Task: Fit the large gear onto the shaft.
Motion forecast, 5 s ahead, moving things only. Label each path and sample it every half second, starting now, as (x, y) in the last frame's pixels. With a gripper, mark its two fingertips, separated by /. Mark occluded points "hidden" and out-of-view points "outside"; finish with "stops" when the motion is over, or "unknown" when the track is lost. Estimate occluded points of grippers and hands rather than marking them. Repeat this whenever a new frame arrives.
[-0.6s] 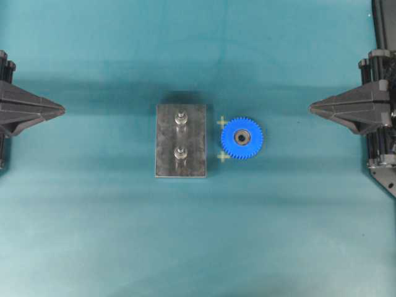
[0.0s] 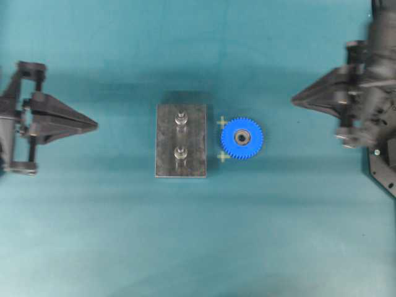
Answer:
large blue gear: (242, 138) (242, 138) (242, 138) (242, 138) (242, 138) (242, 138) (224, 123) (209, 118) (197, 115) (185, 112) (182, 112)
robot's left gripper: (90, 124)/(90, 126) (107, 135)/(107, 136) (110, 138)/(110, 140) (110, 139)/(109, 141) (109, 140)/(109, 141) stops
robot's right gripper: (297, 103)/(297, 102) (263, 117)/(263, 116) (242, 140)/(249, 108) (243, 142)/(250, 110) (240, 142)/(247, 111) (243, 136)/(247, 119) (227, 121)/(232, 103) (192, 111)/(197, 93) (180, 109)/(186, 91) stops

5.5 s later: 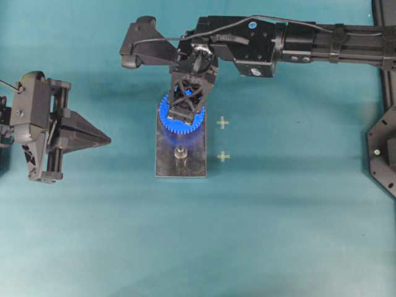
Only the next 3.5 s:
robot's right gripper: (182, 109)/(189, 88) (176, 107)/(184, 84) (167, 122)/(174, 99) (165, 124)/(172, 101) (166, 125)/(175, 93) (174, 128)/(183, 96) (170, 129)/(178, 97) (174, 111)/(182, 76)

